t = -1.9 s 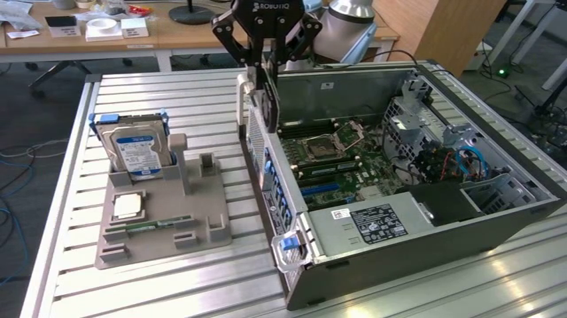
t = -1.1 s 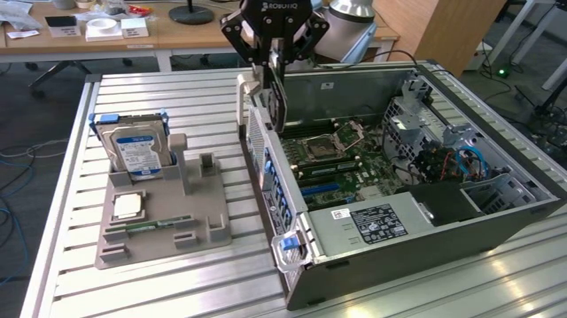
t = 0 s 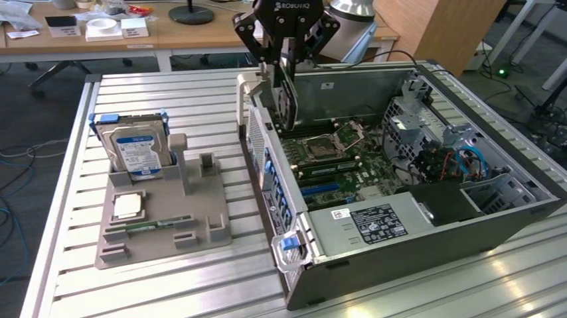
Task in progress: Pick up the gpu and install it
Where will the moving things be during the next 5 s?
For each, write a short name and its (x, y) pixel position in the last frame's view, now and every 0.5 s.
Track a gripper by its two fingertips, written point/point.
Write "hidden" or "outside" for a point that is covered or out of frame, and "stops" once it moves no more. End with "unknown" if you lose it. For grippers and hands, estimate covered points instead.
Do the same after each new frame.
graphics card with black fan: (285, 89) (290, 88) (295, 87) (300, 86) (306, 86) (310, 85) (315, 83) (320, 82) (324, 82) (328, 81) (332, 80)
gripper: (286, 84)/(275, 85) (291, 83)/(280, 84) (296, 82)/(285, 83) (301, 81)/(291, 82) (306, 81)/(295, 81) (310, 80)/(300, 80) (315, 79)/(305, 80) (320, 78)/(310, 79) (326, 77)/(316, 78) (330, 76)/(320, 77) (335, 75)/(325, 76)

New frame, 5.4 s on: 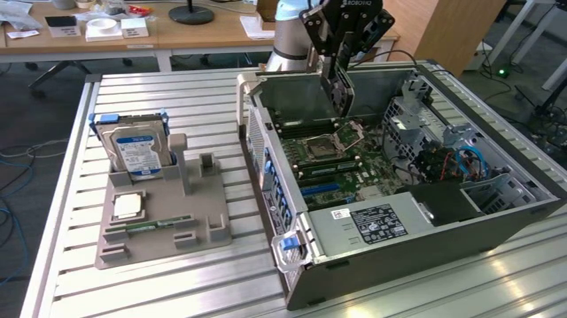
graphics card with black fan: (336, 79) (340, 79) (344, 78) (348, 77) (353, 76) (358, 74) (363, 73) (371, 72) (378, 72) (386, 71) (394, 70)
gripper: (338, 75)/(328, 75) (342, 74)/(333, 75) (347, 73)/(337, 74) (351, 72)/(342, 73) (356, 72)/(347, 72) (362, 71)/(353, 72) (368, 70)/(359, 71) (375, 70)/(366, 70) (384, 69)/(376, 70) (394, 68)/(385, 69) (403, 67)/(394, 68)

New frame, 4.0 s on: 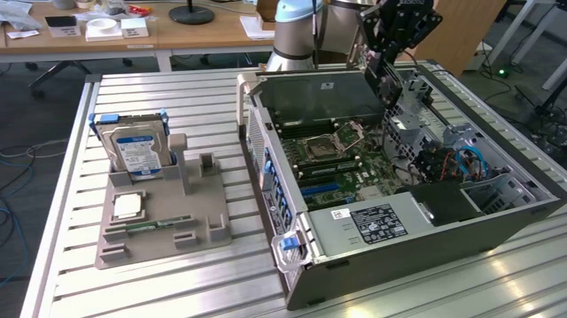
graphics card with black fan: (378, 72) (386, 71) (394, 70) (401, 69) (408, 69) (409, 69) (410, 69) (412, 70) (415, 71) (418, 73) (420, 74)
gripper: (384, 69)/(376, 70) (394, 68)/(385, 69) (403, 67)/(394, 68) (410, 66)/(402, 67) (416, 66)/(408, 66) (419, 65)/(411, 66) (419, 65)/(411, 66) (421, 67)/(412, 67) (424, 69)/(415, 70) (427, 72)/(419, 72) (429, 73)/(420, 74)

